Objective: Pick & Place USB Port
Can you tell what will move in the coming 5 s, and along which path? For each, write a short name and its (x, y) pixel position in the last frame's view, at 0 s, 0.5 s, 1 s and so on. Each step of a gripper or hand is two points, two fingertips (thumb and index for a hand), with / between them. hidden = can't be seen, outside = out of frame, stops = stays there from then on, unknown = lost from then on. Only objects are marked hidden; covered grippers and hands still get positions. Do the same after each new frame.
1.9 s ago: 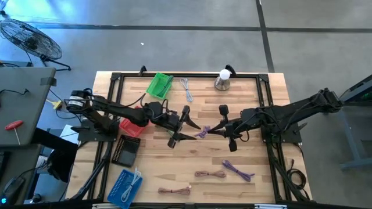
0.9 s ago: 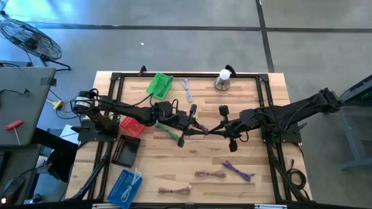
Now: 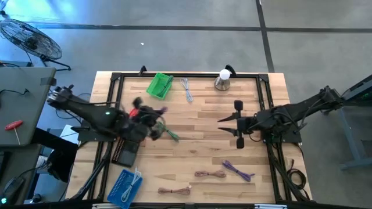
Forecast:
purple coiled cable: (159, 112) (138, 126) (128, 141) (127, 147) (127, 149) stops
robot's left gripper: (163, 111)/(164, 112) (136, 131)/(137, 131) (128, 142)/(128, 142) (129, 146)/(129, 146) (127, 147)/(131, 149) (138, 141)/(143, 147) (173, 144)/(174, 153) (183, 149)/(181, 157) (179, 150)/(177, 158) (173, 163)/(172, 172) (168, 165)/(167, 175)
robot's right gripper: (217, 128)/(217, 123) (218, 129)/(217, 124) (218, 129)/(217, 124) (218, 130)/(217, 125) (217, 130)/(217, 125) (217, 130)/(217, 125) (218, 132)/(217, 127) (225, 154)/(222, 149) (217, 172)/(215, 167) (212, 176)/(211, 171) (212, 176)/(212, 171)

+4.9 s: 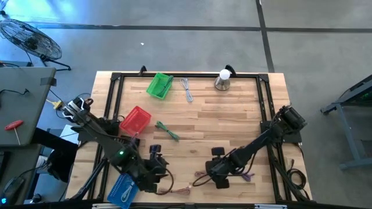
pinkish-brown coiled cable: (210, 174) (210, 174) (206, 171) (201, 169) (196, 169) (191, 168) (190, 166) (190, 164) (184, 156) (151, 125) (135, 119)
robot's left gripper: (169, 165)/(168, 175) (167, 164)/(166, 174) (169, 158)/(170, 168) (177, 151)/(179, 160) (181, 150)/(182, 160) (191, 155)/(190, 166) (191, 159)/(189, 169) (192, 162)/(189, 172) (191, 160)/(191, 160) (157, 113)/(157, 113) (134, 115)/(134, 115)
robot's right gripper: (213, 174)/(213, 169) (212, 178)/(211, 174) (212, 177)/(212, 173) (205, 168)/(205, 168) (198, 166)/(198, 166) (195, 166)/(195, 165) (195, 163)/(195, 163) (194, 160)/(194, 160) (195, 161)/(193, 156) (199, 152)/(198, 145) (198, 151)/(197, 145)

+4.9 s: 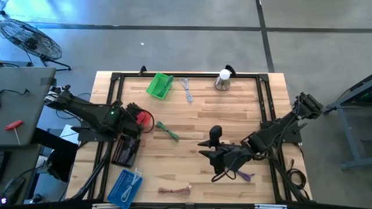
robot's left gripper: (135, 113)/(135, 114) (136, 118)/(136, 118) (135, 122)/(135, 122) (134, 123)/(136, 125) (132, 121)/(137, 127) (143, 113)/(149, 120) (160, 107)/(165, 116) (167, 116)/(170, 125) (175, 124)/(178, 133) (177, 126)/(179, 135) (177, 127)/(179, 136)
robot's right gripper: (199, 151)/(198, 145) (197, 152)/(196, 146) (197, 153)/(196, 147) (197, 153)/(196, 146) (198, 153)/(196, 146) (205, 136)/(205, 130) (231, 150)/(232, 144) (236, 168)/(237, 163) (234, 172)/(235, 167) stops

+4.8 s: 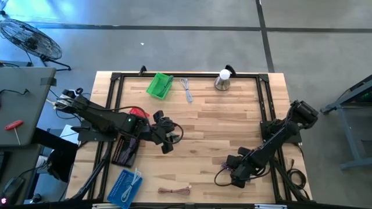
purple coiled cable: (237, 171) (231, 163) (225, 154) (221, 139) (213, 142) (205, 142) (199, 142) (199, 140) (166, 131) (142, 127) (133, 135)
robot's left gripper: (177, 126)/(179, 136) (177, 127)/(179, 136) (186, 131)/(186, 141) (192, 136)/(190, 146) (198, 139)/(195, 150) (198, 141)/(194, 153) (197, 143)/(196, 147) (197, 142)/(197, 142) (179, 123)/(179, 123) (147, 127)/(147, 127) (136, 135)/(136, 135)
robot's right gripper: (233, 173)/(235, 167) (233, 168)/(233, 167) (223, 151)/(223, 151) (220, 137)/(220, 137) (212, 141)/(212, 141) (200, 142)/(200, 142) (197, 144)/(197, 144) (199, 145)/(199, 141) (210, 136)/(212, 128) (214, 132)/(216, 127) (214, 132)/(215, 126)

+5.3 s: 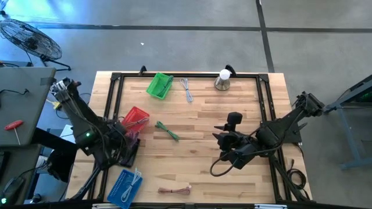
purple coiled cable: (129, 140) (128, 145) (127, 148) (128, 150) stops
robot's left gripper: (132, 140)/(132, 140) (123, 146)/(123, 147) (122, 150)/(123, 151) (119, 148)/(124, 151) (131, 138)/(135, 145) (136, 128)/(140, 137) (139, 120)/(144, 128) (163, 120)/(162, 129) (166, 120)/(164, 128) (166, 126)/(164, 133) (167, 127)/(167, 127)
robot's right gripper: (213, 133)/(214, 127) (206, 139)/(206, 133) (204, 140)/(204, 135) (204, 141)/(204, 135) (204, 141)/(204, 135) (187, 142)/(186, 136) (180, 138)/(179, 133) (195, 152)/(193, 146) (210, 169)/(206, 163) (209, 164)/(207, 158) (210, 164)/(207, 158)

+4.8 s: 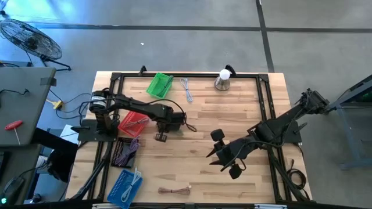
green coiled cable: (164, 130) (169, 114) (161, 89) (157, 81) (159, 84) stops
human hand: outside outside outside outside outside outside (158, 208)/(162, 204) (163, 202)/(165, 195) (170, 197)/(173, 190) (176, 197)/(177, 191) outside
robot's left gripper: (166, 128)/(165, 128) (169, 112)/(169, 112) (158, 81)/(159, 81) (159, 81)/(159, 81) (159, 83)/(160, 84) (165, 76)/(168, 78) (179, 76)/(178, 81) (179, 79)/(176, 83) (184, 83)/(182, 86) (188, 86)/(187, 87) (184, 90)/(183, 90)
robot's right gripper: (210, 164)/(207, 158) (211, 164)/(208, 158) (215, 168)/(213, 164) (216, 166)/(214, 162) (211, 157)/(209, 153) (209, 154)/(208, 151) (211, 156)/(209, 153) (211, 155)/(209, 152) (210, 151)/(209, 148) (208, 148)/(207, 145) (208, 148)/(207, 144)

